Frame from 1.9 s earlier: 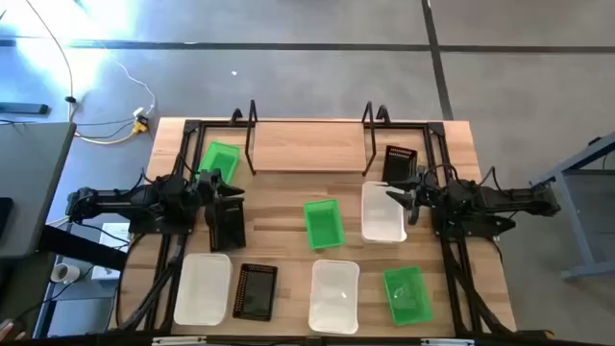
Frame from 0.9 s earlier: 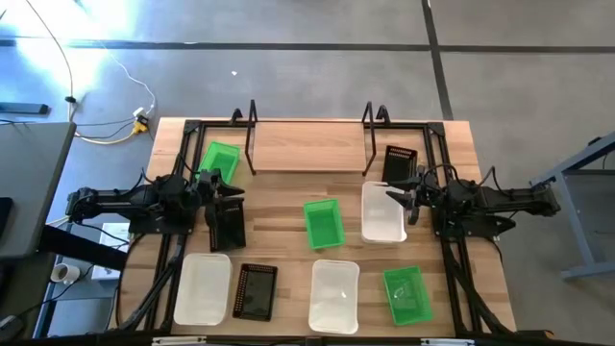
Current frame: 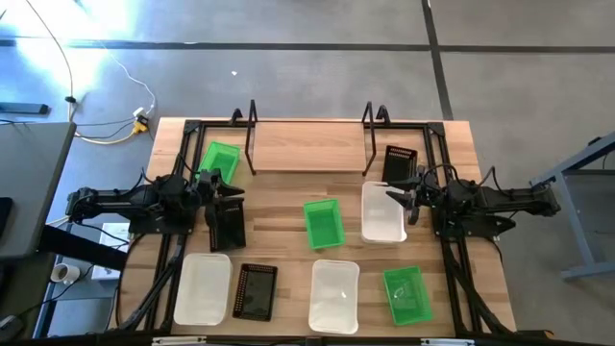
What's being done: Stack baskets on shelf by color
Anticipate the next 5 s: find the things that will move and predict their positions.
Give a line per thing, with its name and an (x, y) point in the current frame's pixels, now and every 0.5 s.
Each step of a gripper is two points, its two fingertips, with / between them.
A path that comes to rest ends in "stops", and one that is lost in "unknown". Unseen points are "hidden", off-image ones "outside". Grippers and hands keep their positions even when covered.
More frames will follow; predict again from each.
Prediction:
robot's left gripper: (245, 193)/(245, 200) (245, 189)/(245, 196) (242, 182)/(241, 186) (227, 157)/(226, 163) (240, 166)/(241, 172) (238, 199)/(239, 206) (234, 220)/(235, 228) (234, 236)/(235, 245) (234, 242)/(235, 251) stops

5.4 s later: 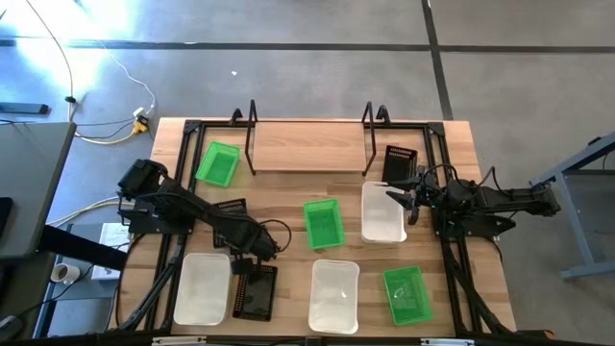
black perforated basket: (230, 224) (250, 190) (270, 157) (277, 143) stops
robot's left gripper: (240, 244)/(240, 245) (260, 241)/(260, 241) (286, 191)/(286, 191) (282, 158)/(283, 158) (279, 161)/(279, 161) (277, 163)/(277, 163) (276, 162)/(276, 162) (276, 160)/(276, 164) (279, 158)/(280, 164) (286, 153)/(287, 159) (294, 174)/(296, 180)
robot's right gripper: (385, 192)/(387, 184) (385, 192)/(386, 184) (385, 192)/(386, 184) (385, 192)/(386, 184) (385, 192)/(386, 184) (385, 192)/(386, 184) (385, 192)/(387, 184) (385, 191)/(386, 185) (390, 183)/(389, 180) (398, 179)/(395, 176) (400, 186)/(400, 180)

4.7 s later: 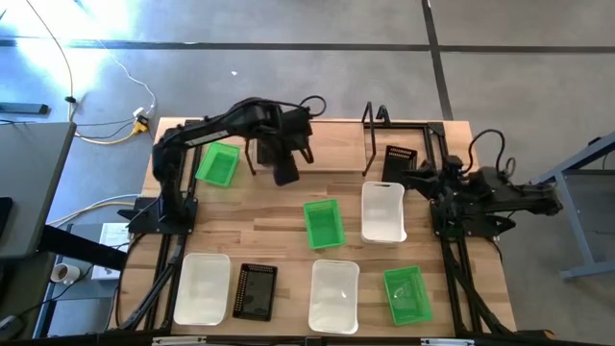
white plastic basket: (382, 212) (382, 212) (382, 212) (382, 212) (382, 212) (382, 213) (378, 214) (362, 212) (350, 180) (345, 137) (345, 141)
robot's left gripper: (287, 161)/(289, 167) (296, 184)/(298, 191) (296, 210)/(297, 218) (288, 226)/(288, 233) (287, 229)/(287, 237) (286, 229)/(286, 237) (287, 227)/(287, 235) (287, 227)/(287, 234) (287, 226)/(287, 234) (290, 214)/(291, 221) (292, 206)/(293, 213)
robot's right gripper: (403, 178)/(401, 173) (400, 199)/(400, 192) (395, 230)/(396, 223) (393, 248)/(393, 240) (386, 248)/(387, 239) (386, 249)/(387, 244) (383, 247)/(383, 247) (366, 246)/(366, 246) (354, 211)/(354, 211) (351, 168)/(351, 168) (353, 171)/(353, 171)

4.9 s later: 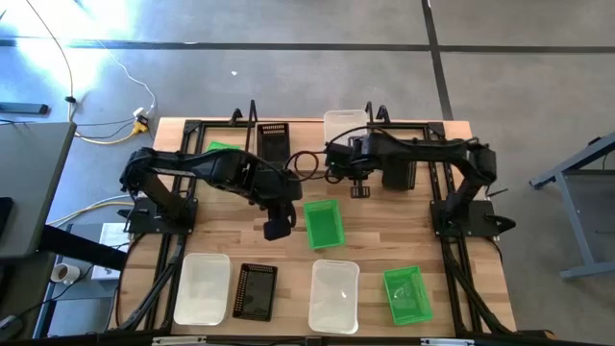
robot's left gripper: (292, 206)/(293, 213) (292, 206)/(293, 213) (292, 206)/(293, 213) (292, 206)/(293, 213) (292, 206)/(293, 213) (291, 210)/(292, 217) (300, 217)/(301, 224) (306, 218)/(307, 231) (319, 230)/(319, 243) (323, 235)/(323, 248) (328, 239)/(328, 251)
robot's right gripper: (353, 171)/(353, 171) (353, 170)/(353, 170) (353, 167)/(353, 167) (353, 167)/(353, 166) (353, 165)/(354, 161) (354, 164)/(355, 159) (359, 169)/(362, 165) (367, 175)/(371, 172) (370, 177)/(374, 173) stops

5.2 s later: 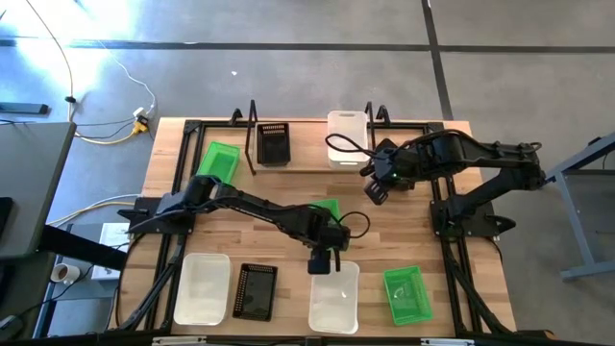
green plastic basket: (324, 224) (324, 223) (325, 223) (318, 205) (312, 162) (308, 148) stops
robot's left gripper: (327, 240)/(327, 252) (324, 242)/(324, 249) (319, 246)/(319, 246) (313, 231)/(313, 231) (312, 184)/(312, 184) (305, 169)/(305, 169) (305, 162)/(305, 162) stops
robot's right gripper: (372, 177)/(375, 173) (372, 177)/(375, 173) (372, 177)/(375, 173) (372, 177)/(376, 173) (375, 171)/(378, 166) (391, 147)/(395, 143) (392, 139)/(396, 135) stops

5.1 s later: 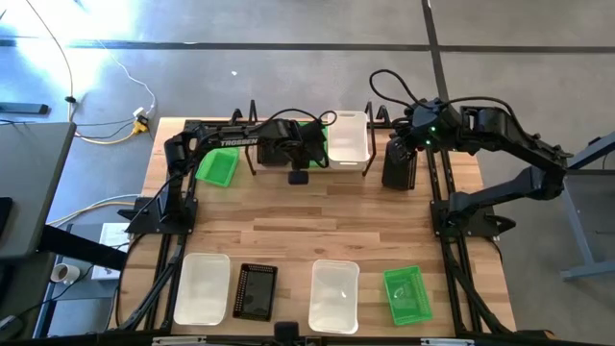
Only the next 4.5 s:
white plastic basket: (334, 296) (334, 296) (334, 296) (334, 296) (334, 296) (334, 296) (334, 296) (334, 296) (337, 289) (341, 270)
robot's left gripper: (306, 161)/(306, 164) (306, 159)/(305, 165) (300, 164)/(300, 171) (291, 171)/(291, 178) (281, 188)/(281, 196) (262, 197)/(264, 206) stops
robot's right gripper: (390, 135)/(394, 133) (385, 146)/(389, 143) (367, 192)/(370, 189) (357, 239)/(359, 234) (348, 291)/(349, 279) (344, 332)/(342, 317) (346, 341)/(344, 326) (343, 341)/(341, 327) (342, 327)/(342, 325) (343, 310)/(343, 310)

